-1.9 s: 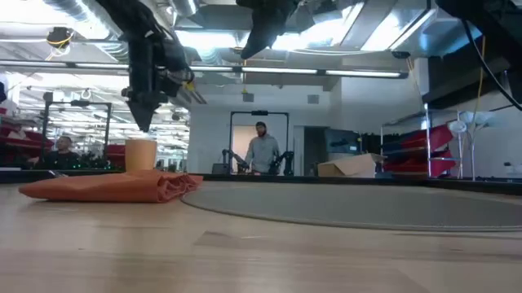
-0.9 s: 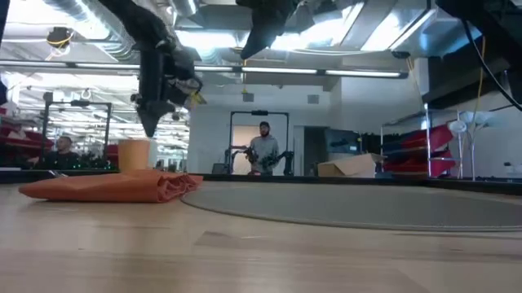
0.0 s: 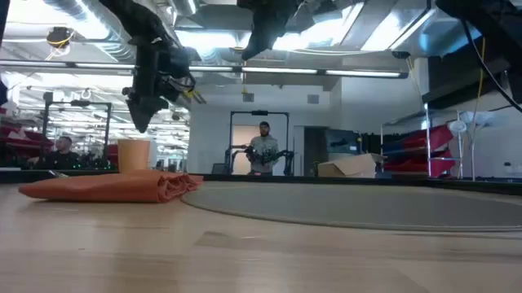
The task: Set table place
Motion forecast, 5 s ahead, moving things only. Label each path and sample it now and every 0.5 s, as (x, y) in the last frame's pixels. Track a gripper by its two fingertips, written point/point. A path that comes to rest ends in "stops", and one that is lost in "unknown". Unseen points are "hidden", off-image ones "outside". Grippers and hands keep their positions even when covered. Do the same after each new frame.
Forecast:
orange plastic cup: (134, 161) (134, 161) (132, 161) (134, 154) (159, 139) (185, 125) (211, 113) (230, 111) (238, 124) (234, 138) (230, 156)
left gripper: (141, 133)/(144, 131) (135, 150)/(139, 147) (135, 155)/(137, 153) (139, 150)/(140, 148) (163, 133)/(164, 131) (187, 117)/(189, 115) (212, 102)/(214, 100) (231, 98)/(233, 97) (240, 112)/(241, 110) (236, 128)/(237, 126) (232, 147)/(234, 145)
right gripper: (242, 59)/(245, 60) (242, 59)/(245, 60) (241, 58)/(244, 59) (241, 58)/(244, 59) (273, 46)/(277, 46) (301, 36)/(308, 39) (322, 29)/(336, 38) (335, 30)/(357, 43) (334, 43)/(367, 56) (334, 46)/(369, 59) (334, 46)/(369, 59)

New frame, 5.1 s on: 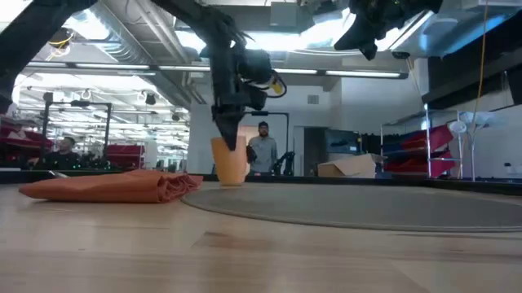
left gripper: (232, 151)/(233, 149) (237, 152)/(239, 151) (235, 153)/(238, 150) (240, 142)/(243, 139) (238, 123)/(241, 121) (222, 96)/(225, 94) (211, 72)/(222, 73) (204, 52)/(227, 55) (196, 32)/(231, 37) (184, 44)/(229, 41) (175, 42)/(220, 35)
right gripper: (334, 46)/(369, 59) (334, 46)/(369, 59) (334, 46)/(369, 59) (334, 47)/(369, 60) (331, 49)/(366, 61) (323, 55)/(357, 62) (311, 57)/(338, 62) (295, 57)/(312, 61) (280, 57)/(286, 60) (273, 57)/(277, 60) (265, 73)/(268, 75)

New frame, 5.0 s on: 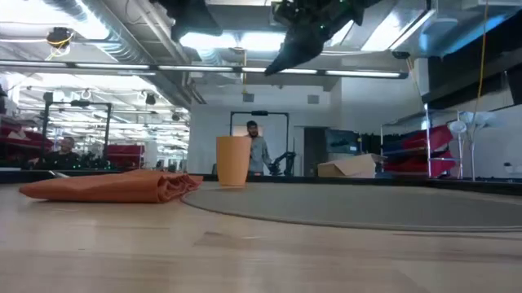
orange plastic cup: (233, 161) (233, 161) (233, 161) (233, 161) (234, 160) (238, 160) (245, 144) (251, 123) (252, 102) (259, 80) (288, 91)
left gripper: (175, 42)/(220, 35) (153, 43)/(199, 35) (148, 48)/(196, 39) (145, 50)/(192, 44) (144, 50)/(191, 46) (144, 50)/(191, 46) (145, 50)/(191, 46) (146, 49)/(192, 45) (149, 47)/(194, 41) (153, 45)/(197, 38) (153, 46)/(198, 38)
right gripper: (265, 73)/(268, 75) (254, 97)/(259, 99) (242, 117)/(247, 120) (240, 131)/(244, 135) (240, 140)/(243, 143) (240, 142)/(243, 144) (244, 124)/(247, 127) (248, 102)/(251, 105) (252, 78)/(255, 81) (264, 54)/(267, 56) (289, 65)/(292, 68)

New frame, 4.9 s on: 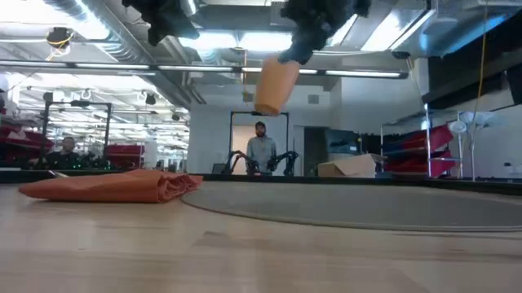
orange plastic cup: (276, 85) (337, 112) (363, 141) (370, 144) (373, 146) (375, 154) (375, 158) (370, 161) (367, 164) (369, 163) (373, 163)
right gripper: (278, 59)/(281, 63) (331, 88)/(334, 90) (355, 119)/(357, 121) (361, 122)/(364, 125) (364, 124)/(366, 126) (366, 132)/(368, 135) (365, 136)/(367, 140) (360, 141)/(363, 144) (357, 144)/(360, 147) (359, 144)/(362, 147) (363, 142)/(366, 145)

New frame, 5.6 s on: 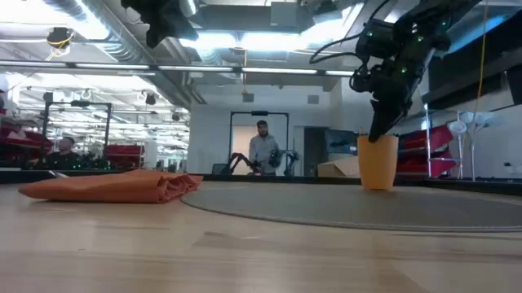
left gripper: (151, 47)/(197, 40) (147, 49)/(193, 45) (144, 50)/(190, 50) (128, 61)/(167, 77) (147, 123)/(152, 122) (154, 151)/(157, 150) (170, 156)/(172, 154) (146, 163)/(149, 160) (133, 177)/(138, 172) (128, 183)/(134, 178) (132, 185)/(137, 180)
right gripper: (369, 139)/(372, 142) (364, 138)/(368, 141) (360, 136)/(364, 139) (329, 81)/(334, 87) (309, 75)/(314, 82) (299, 72)/(304, 80) stops

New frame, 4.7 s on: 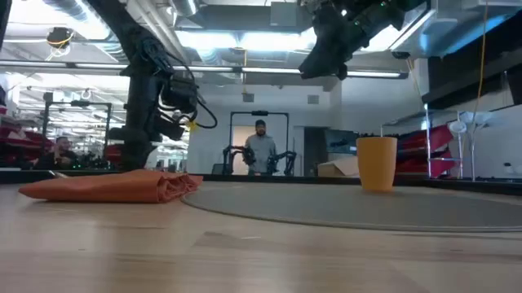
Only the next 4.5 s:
red-handled knife: hidden hidden hidden hidden hidden hidden hidden (116, 177) (132, 136) (160, 108)
left gripper: (129, 183)/(135, 178) (134, 186)/(139, 181) (132, 186)/(137, 182) (126, 184)/(132, 180) (131, 182)/(136, 178) (132, 184)/(136, 181) (131, 187)/(134, 185) (129, 180)/(131, 178) (148, 143)/(150, 142) (179, 123)/(184, 121)
right gripper: (299, 69)/(303, 78) (301, 71)/(305, 81) (301, 71)/(305, 81) (304, 73)/(308, 83) (305, 75)/(309, 84) (305, 75)/(309, 84) (305, 75)/(309, 84) (305, 75)/(309, 84) (312, 80)/(314, 86) (330, 61)/(331, 68)

